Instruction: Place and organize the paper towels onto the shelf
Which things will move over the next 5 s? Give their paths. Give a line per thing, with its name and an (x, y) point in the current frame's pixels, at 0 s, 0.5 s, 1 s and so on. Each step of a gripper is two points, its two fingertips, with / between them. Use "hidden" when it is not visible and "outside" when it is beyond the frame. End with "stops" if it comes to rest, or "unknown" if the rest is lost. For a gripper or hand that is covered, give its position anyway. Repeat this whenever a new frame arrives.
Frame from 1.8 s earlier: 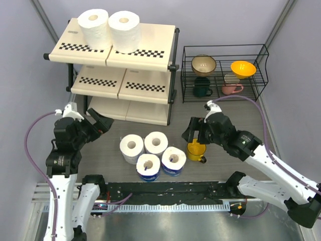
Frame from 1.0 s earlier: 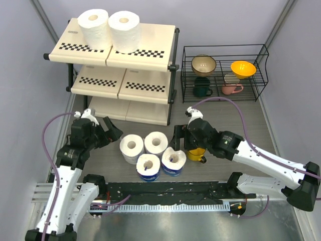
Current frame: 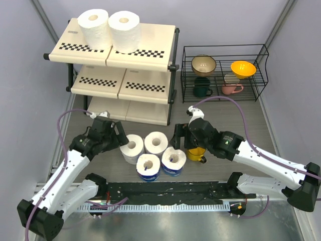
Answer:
blue-wrapped paper roll: (148, 168) (148, 168) (148, 168) (148, 168) (148, 168) (148, 168) (148, 168) (148, 168) (148, 168) (149, 164) (138, 135)
robot's left gripper: (113, 146)/(128, 140) (116, 148)/(130, 144) (119, 148)/(131, 144) (118, 148)/(130, 144) (115, 139)/(129, 135) (129, 154)/(145, 155) (132, 164)/(149, 164) (129, 164)/(146, 163) (134, 164)/(146, 162) (137, 161)/(142, 161) (122, 134)/(128, 133)

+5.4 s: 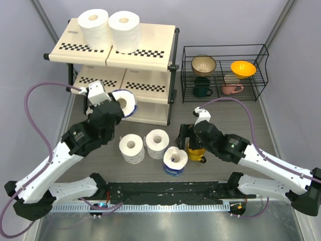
blue-wrapped paper roll: (123, 103) (106, 83) (107, 78) (107, 76) (108, 73) (109, 71) stops
robot's left gripper: (111, 104)/(117, 102) (95, 84)/(100, 81) (95, 78)/(100, 74) (92, 78)/(102, 71) (90, 79)/(105, 68) (91, 94)/(105, 83) (139, 144)/(157, 143) (152, 153)/(171, 153) (155, 158)/(173, 158) (160, 159)/(175, 158) (165, 155)/(172, 155)
robot's right gripper: (176, 141)/(192, 139) (178, 141)/(194, 139) (184, 141)/(200, 139) (185, 142)/(201, 140) (185, 142)/(201, 140) (187, 140)/(203, 139) (201, 131)/(218, 133) (209, 132)/(225, 135) (210, 132)/(226, 135) stops

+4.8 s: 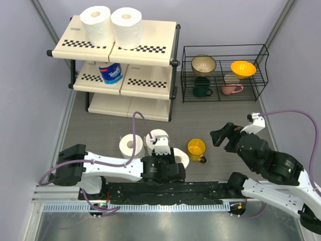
blue-wrapped paper roll: (177, 161) (161, 130) (140, 92) (132, 77) (131, 74) stops
robot's left gripper: (166, 159)/(173, 158) (157, 134)/(164, 134) (128, 88)/(134, 86) (120, 77)/(126, 74) (121, 74)/(127, 71) (118, 73)/(123, 70) (115, 75)/(126, 68) (113, 77)/(128, 67) (109, 77)/(123, 66) (114, 93)/(127, 83) (118, 91)/(132, 82)

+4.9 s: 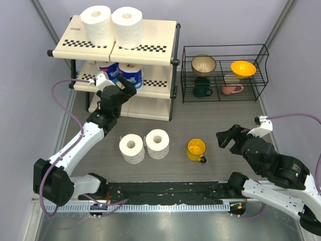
white dotted paper roll: (132, 149) (132, 149) (132, 149) (132, 149) (132, 149) (132, 149) (132, 149) (132, 149) (131, 145) (130, 141) (128, 132)
robot's left gripper: (118, 93)/(132, 83) (118, 88)/(132, 78) (117, 87)/(131, 78) (109, 110)/(122, 100) (111, 144)/(124, 132) (112, 150)/(126, 139) (114, 153)/(127, 143) (117, 153)/(130, 145) (121, 150)/(130, 145) (120, 146)/(128, 142) (119, 135)/(127, 131)
robot's right gripper: (217, 133)/(234, 137) (218, 134)/(234, 138) (219, 135)/(236, 139) (217, 134)/(233, 138) (212, 134)/(229, 138) (210, 135)/(227, 139) stops

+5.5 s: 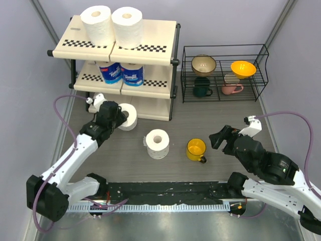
white dotted paper roll: (125, 117) (121, 109) (120, 104) (119, 101) (120, 99) (118, 97) (118, 95) stops
robot's left gripper: (116, 119)/(123, 115) (112, 112)/(118, 107) (110, 106)/(116, 100) (111, 105)/(116, 99) (111, 102)/(115, 96) (110, 102)/(114, 96) (108, 107)/(116, 95) (108, 105)/(115, 92) (106, 108)/(113, 94) (129, 126)/(142, 118) (134, 137)/(150, 131)
robot's right gripper: (210, 136)/(227, 139) (214, 136)/(230, 140) (216, 134)/(232, 138) stops

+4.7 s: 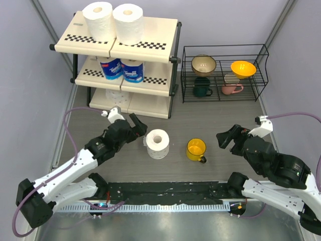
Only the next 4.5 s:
white dotted paper roll: (157, 144) (157, 144) (157, 144) (157, 144) (157, 144) (157, 144) (157, 144) (152, 136) (134, 112) (135, 105)
robot's left gripper: (131, 133)/(145, 125) (135, 138)/(151, 133) (135, 140)/(152, 135) (142, 141)/(159, 138) (140, 141)/(157, 137) (139, 141)/(157, 136) (143, 141)/(154, 138) (142, 134)/(150, 132) (122, 111)/(128, 107) (124, 105)/(129, 101)

